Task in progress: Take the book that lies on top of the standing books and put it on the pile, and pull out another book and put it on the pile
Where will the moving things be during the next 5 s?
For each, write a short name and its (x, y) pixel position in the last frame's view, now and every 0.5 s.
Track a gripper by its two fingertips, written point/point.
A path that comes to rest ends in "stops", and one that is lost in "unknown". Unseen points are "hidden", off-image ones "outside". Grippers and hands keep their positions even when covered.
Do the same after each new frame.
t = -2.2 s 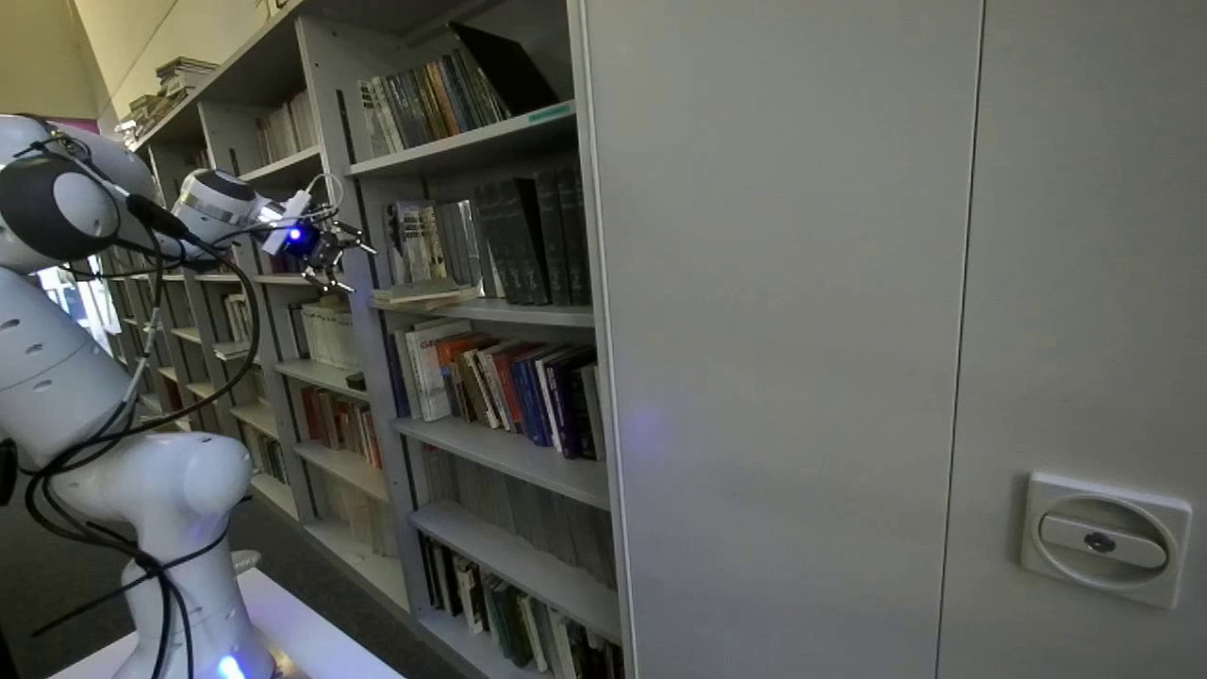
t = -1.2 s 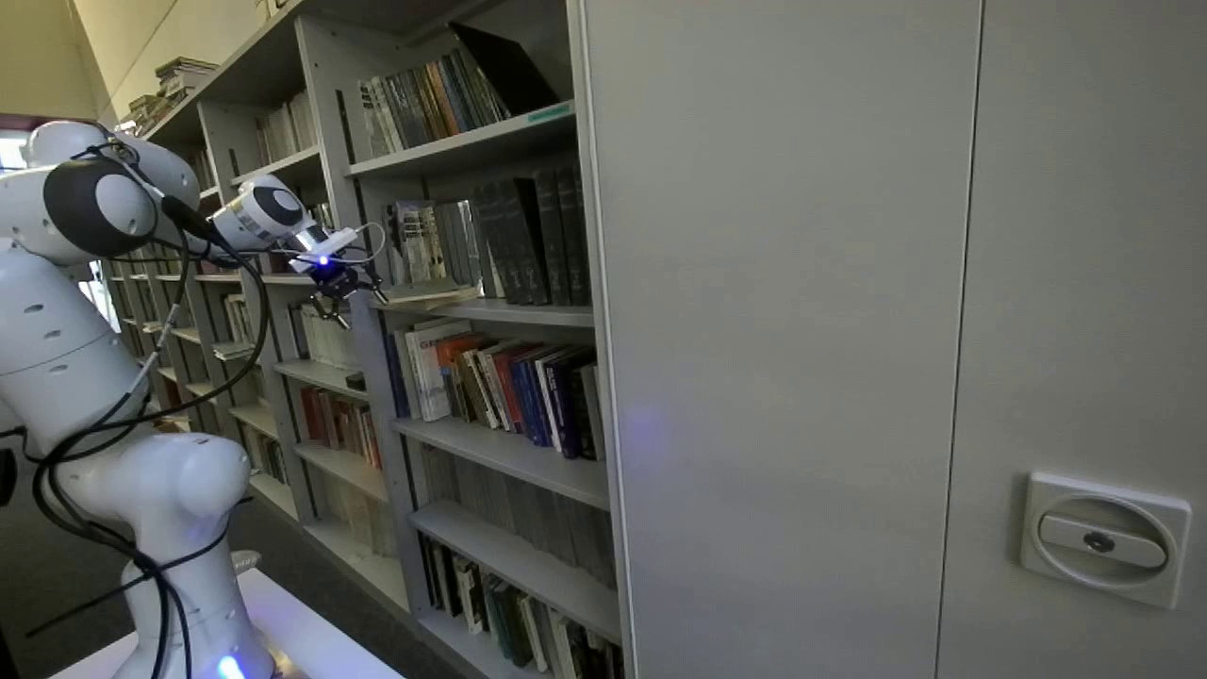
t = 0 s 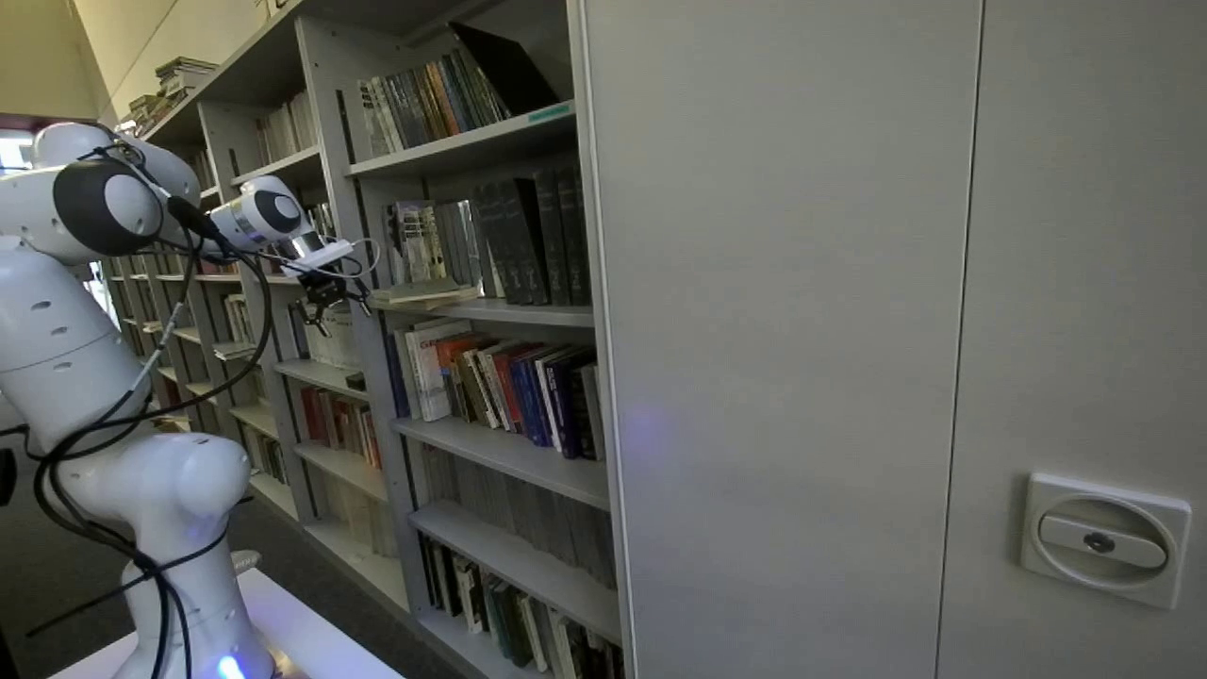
gripper: (371, 316)/(335, 335) (376, 312)/(342, 331) (384, 310)/(352, 330) (400, 303)/(370, 327) (405, 298)/(377, 323) (411, 294)/(386, 320) (414, 291)/(389, 317) (414, 290)/(389, 317) (415, 287)/(390, 314) (419, 282)/(394, 311) (425, 288)/(400, 317)

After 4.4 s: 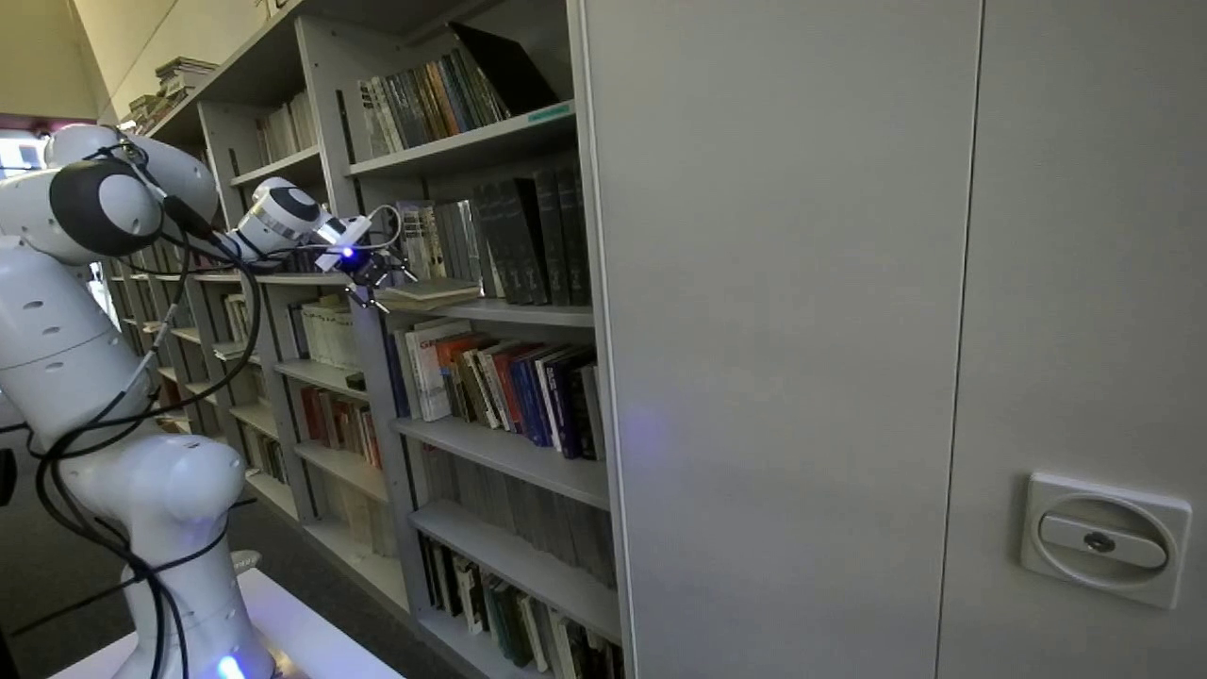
gripper: (418, 281)/(393, 310) (423, 287)/(398, 315) (432, 297)/(406, 325) (430, 296)/(405, 323) (426, 288)/(401, 316) (424, 289)/(400, 316) (419, 273)/(404, 306) (412, 269)/(399, 303) (408, 268)/(396, 301) (420, 263)/(411, 296) (426, 263)/(417, 297)

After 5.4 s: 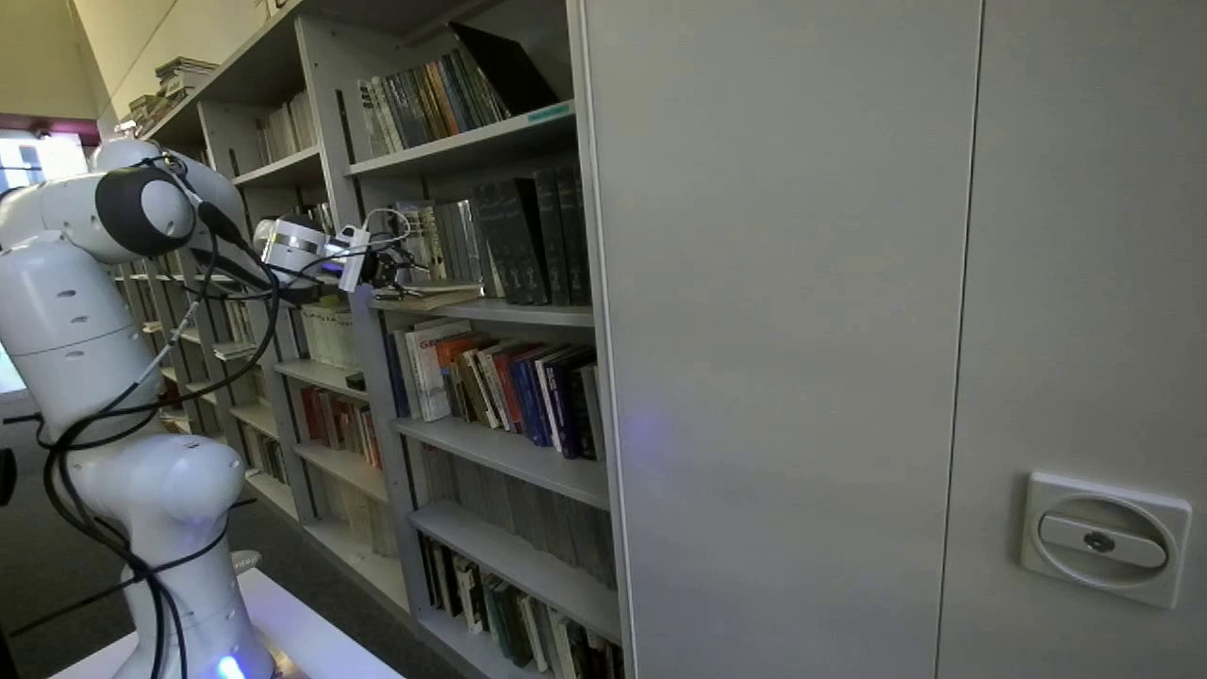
gripper: (430, 271)/(424, 292) (414, 282)/(413, 286) (398, 280)/(396, 284) (398, 280)/(398, 284) (401, 278)/(395, 297) (385, 267)/(373, 298) (361, 289)/(341, 316) (367, 305)/(343, 330) (392, 311)/(371, 337) stops

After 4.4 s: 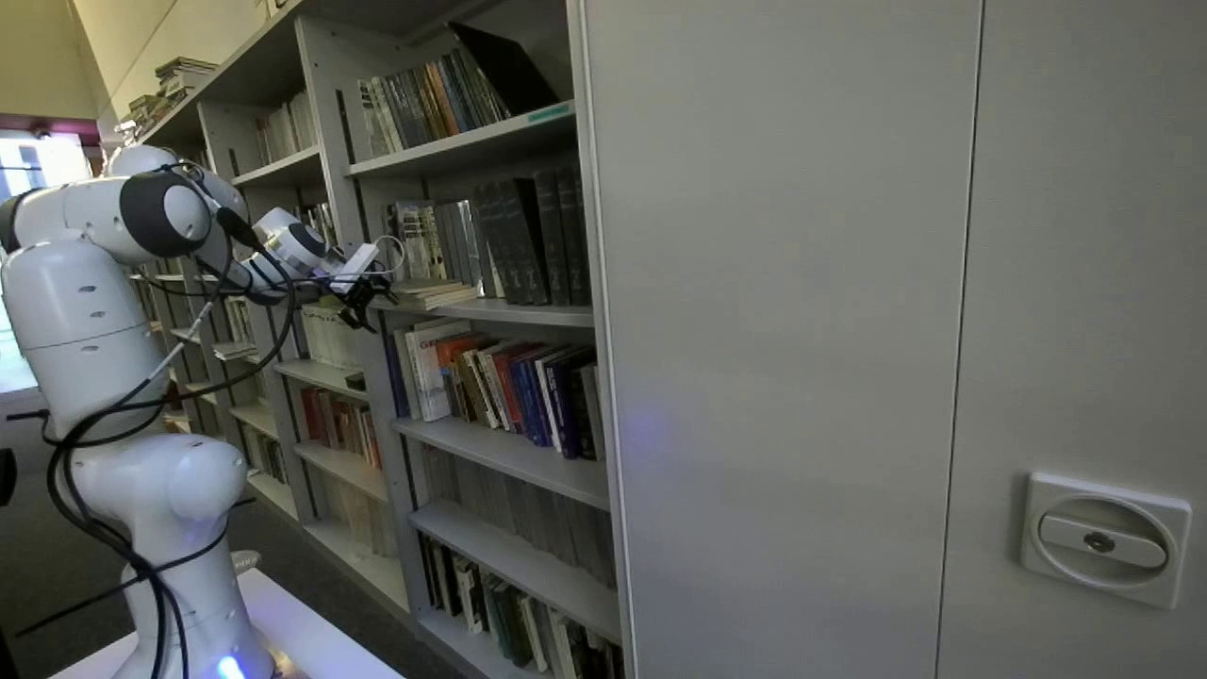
gripper: (398, 303)/(381, 329) (398, 309)/(380, 334) (393, 311)/(374, 335) (396, 308)/(378, 332) (401, 301)/(384, 326) (394, 304)/(376, 328) (382, 298)/(365, 322) (389, 290)/(372, 315) (390, 290)/(371, 316) (380, 277)/(359, 303) (372, 229)/(356, 261)

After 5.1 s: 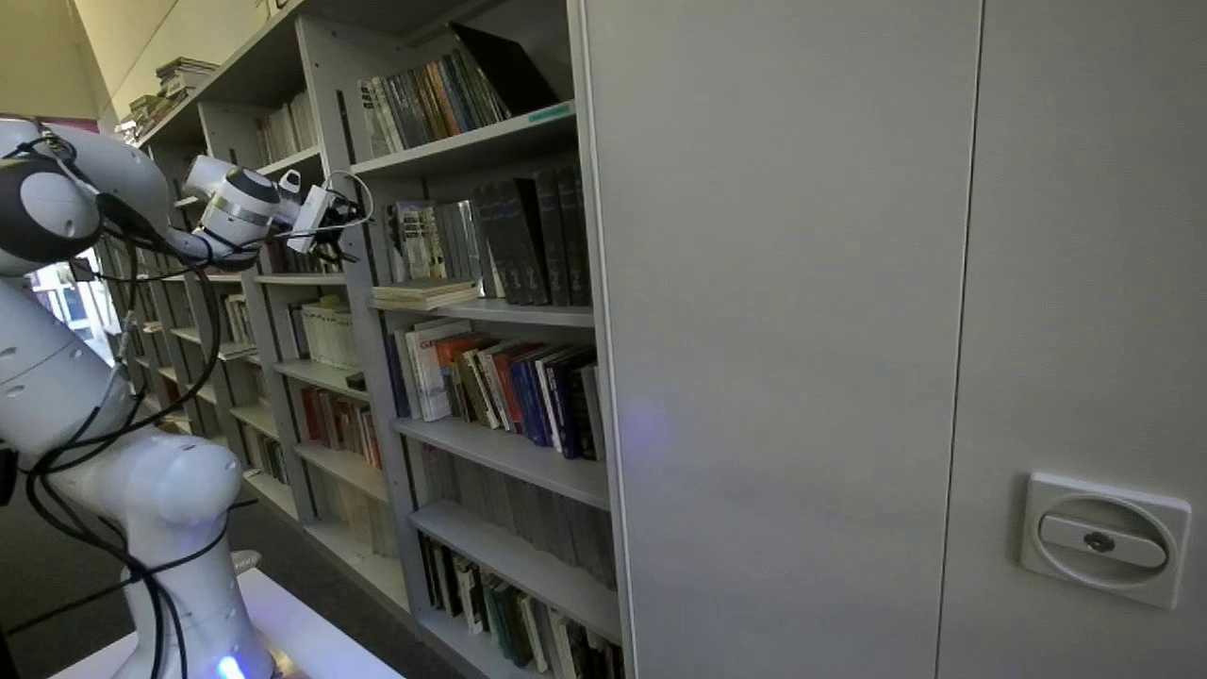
gripper: (374, 223)/(360, 256) (408, 245)/(392, 273) (410, 245)/(394, 274) (441, 238)/(430, 264) (456, 264)/(441, 276) (466, 251)/(453, 258) (466, 246)/(451, 254) (462, 243)/(443, 250) (465, 237)/(441, 242) (465, 209)/(443, 218) (442, 221)/(421, 230)

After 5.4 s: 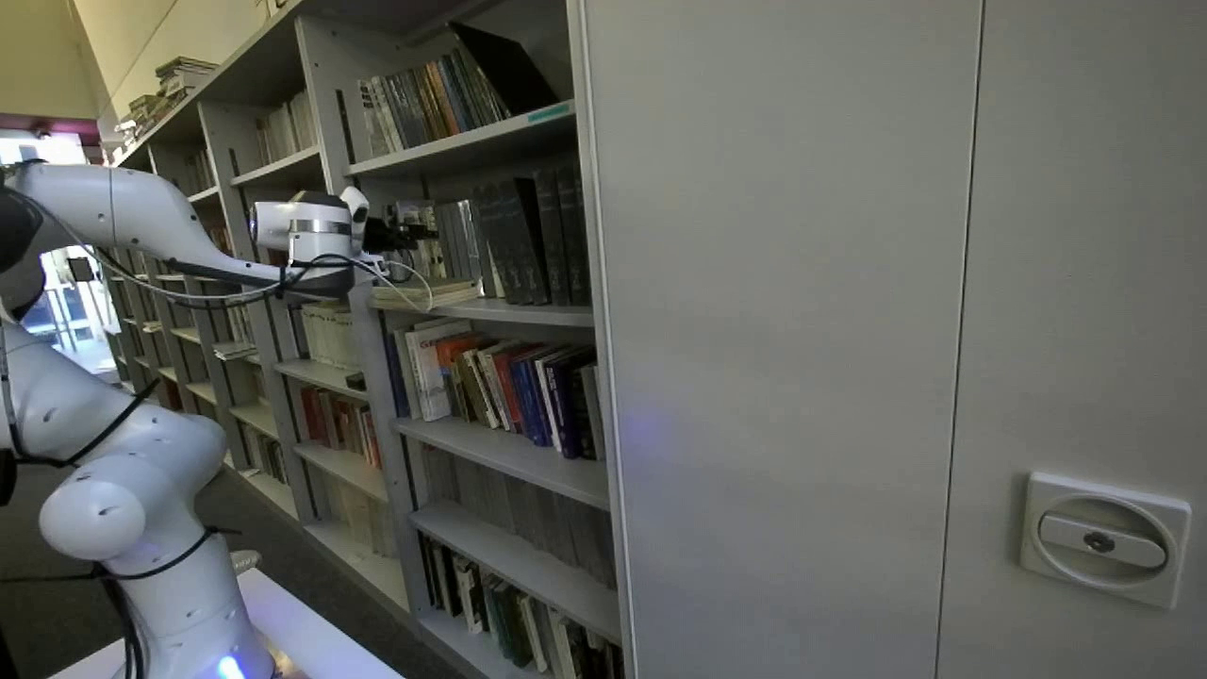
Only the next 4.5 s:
gripper: (437, 236)/(416, 245) (439, 248)/(419, 256) (439, 250)/(419, 258) (440, 243)/(420, 251) (454, 235)/(435, 243) (475, 235)/(458, 243) (482, 234)/(466, 242) stops

